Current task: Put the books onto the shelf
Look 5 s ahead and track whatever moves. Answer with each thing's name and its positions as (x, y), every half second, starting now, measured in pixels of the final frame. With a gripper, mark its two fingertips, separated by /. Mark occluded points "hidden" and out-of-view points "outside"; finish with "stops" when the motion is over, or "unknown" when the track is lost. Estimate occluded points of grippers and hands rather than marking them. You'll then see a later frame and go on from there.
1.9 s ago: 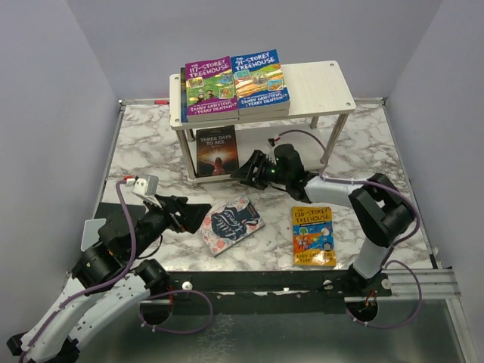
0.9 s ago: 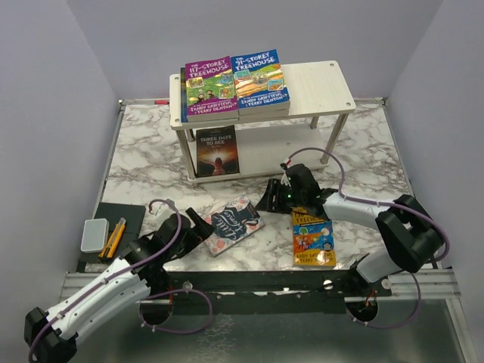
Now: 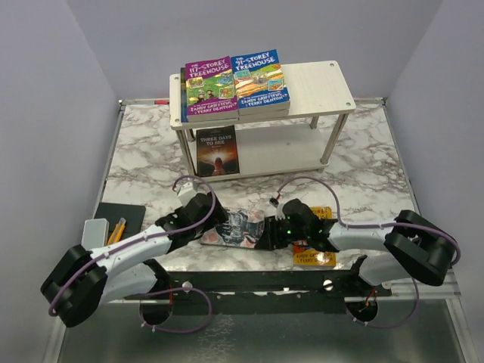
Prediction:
floral Little Women book: (233, 228) (252, 234) (254, 234) (255, 233) (256, 233) (256, 233) (256, 228) (256, 225) stops
robot's left gripper: (205, 224)/(226, 213) (232, 214)/(254, 210) (216, 210)/(240, 205) (208, 227)/(231, 220) (213, 241)/(234, 233) (226, 244)/(245, 235) (236, 231)/(256, 224) (239, 217)/(260, 212) (230, 226)/(251, 221) (237, 226)/(257, 223) (244, 224)/(263, 223)
robot's right gripper: (255, 247)/(261, 245) (262, 264)/(270, 261) (271, 237)/(288, 234) (272, 222)/(292, 217) (267, 218)/(285, 214) (260, 224)/(274, 221) (264, 227)/(274, 226) (264, 239)/(276, 239) (267, 231)/(279, 234) (265, 227)/(274, 229) (268, 227)/(275, 229)

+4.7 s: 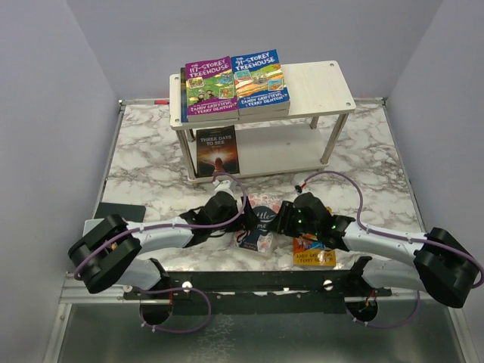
floral Little Women book: (259, 225) (258, 225) (258, 225) (254, 226) (251, 227) (252, 226) (251, 220) (250, 217) (251, 215) (251, 213) (251, 209)
robot's left gripper: (240, 225)/(259, 222) (244, 224)/(263, 223) (243, 226)/(262, 224) (235, 231)/(254, 228) (233, 233)/(252, 230) (225, 240)/(246, 236) (232, 239)/(244, 233) (241, 235)/(244, 231) (243, 231)/(244, 230) (243, 230)/(245, 229) (243, 226)/(244, 225)
robot's right gripper: (266, 227)/(274, 229) (268, 227)/(276, 229) (264, 227)/(272, 230) (255, 226)/(263, 230) (255, 228)/(256, 228) (259, 227)/(259, 227) (258, 219)/(258, 219) (255, 218)/(255, 218) (258, 217)/(258, 217) (265, 218)/(267, 219) (269, 222)/(276, 225)

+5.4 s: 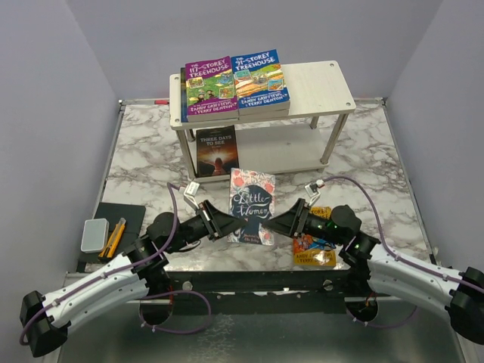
floral Little Women book: (252, 206) (250, 201) (245, 196) (245, 191) (245, 183) (231, 167) (217, 151) stops
robot's left gripper: (245, 221)/(246, 220) (243, 215)/(244, 214) (239, 211)/(240, 210) (232, 212)/(235, 210) (201, 208)/(219, 200) (178, 194)/(203, 192) stops
robot's right gripper: (263, 224)/(267, 226) (264, 229)/(263, 230) (262, 219)/(261, 220) (258, 217)/(258, 218) (255, 201)/(256, 202) (240, 181)/(242, 182) (227, 166)/(228, 167) (222, 163)/(223, 164) (222, 161)/(223, 162) (221, 163)/(226, 167) (228, 160)/(236, 165)

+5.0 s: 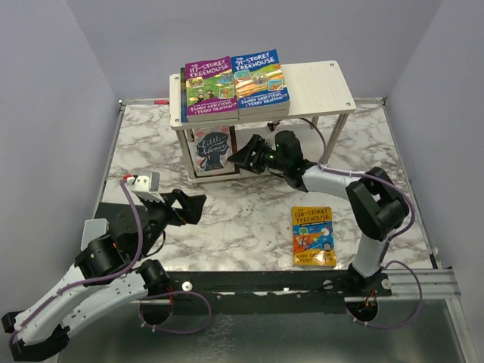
yellow 130-Storey Treehouse book: (313, 236) (313, 236) (313, 236) (304, 235) (281, 233) (258, 233) (243, 234) (245, 233) (249, 235) (246, 235) (245, 238)
robot's left gripper: (178, 193)/(204, 195) (185, 195)/(211, 197) (215, 217)/(238, 218) (231, 219)/(252, 220) (232, 224)/(253, 224) (224, 238)/(246, 236) (224, 236)/(245, 234) (225, 232)/(246, 230) (233, 236)/(253, 234) (244, 243)/(253, 241) (242, 245)/(251, 243)
robot's right gripper: (228, 160)/(236, 165) (255, 174)/(266, 178) (298, 201)/(314, 209) (325, 216)/(344, 232) (299, 218)/(315, 229) (266, 226)/(274, 231) (259, 233)/(261, 234) (264, 235)/(264, 235) (268, 239)/(268, 239) (263, 241)/(263, 241) (262, 243)/(262, 243)

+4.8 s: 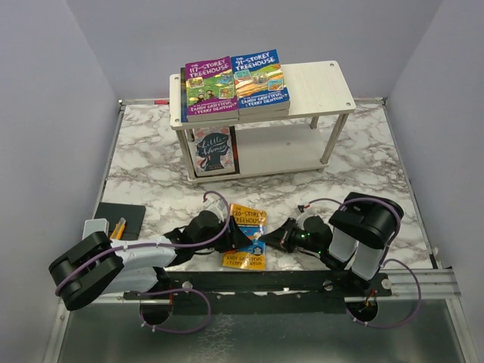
yellow 130-Storey Treehouse book: (245, 237) (245, 240) (246, 238) (248, 232) (253, 213) (255, 204) (258, 200) (254, 197) (247, 195) (256, 196) (266, 179)
robot's left gripper: (243, 245)/(252, 243) (236, 245)/(249, 243) (239, 244)/(242, 244) (243, 234)/(245, 233) (246, 217)/(249, 217) (249, 210)/(250, 209) (251, 204)/(252, 203) (246, 201)/(247, 201) (239, 199)/(240, 199) (225, 211)/(232, 207) (205, 209)/(225, 204)
robot's right gripper: (262, 242)/(262, 242) (262, 244)/(262, 244) (263, 245)/(263, 245) (265, 241)/(272, 247) (275, 233)/(281, 237) (276, 221)/(280, 220) (270, 223)/(270, 220) (270, 225)/(269, 224) (264, 220)/(264, 220) (273, 220)/(274, 220) (272, 200)/(274, 200)

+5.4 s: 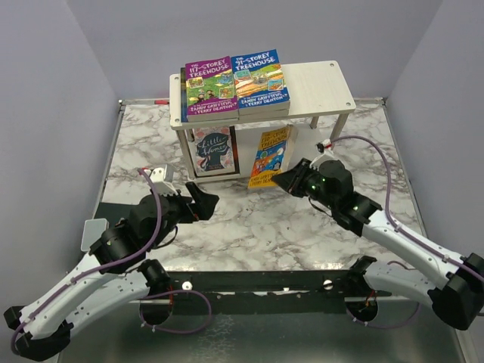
yellow 130-Storey Treehouse book: (271, 157) (268, 150) (259, 146) stops
robot's right gripper: (274, 178)/(276, 179) (272, 168)/(274, 168) (267, 160)/(268, 160) (264, 158)/(266, 159) (264, 164)/(272, 166) (273, 161)/(286, 166) (286, 152)/(286, 152) (281, 153)/(281, 153) (275, 146)/(275, 146) (276, 145)/(277, 145) (291, 145)/(299, 151)

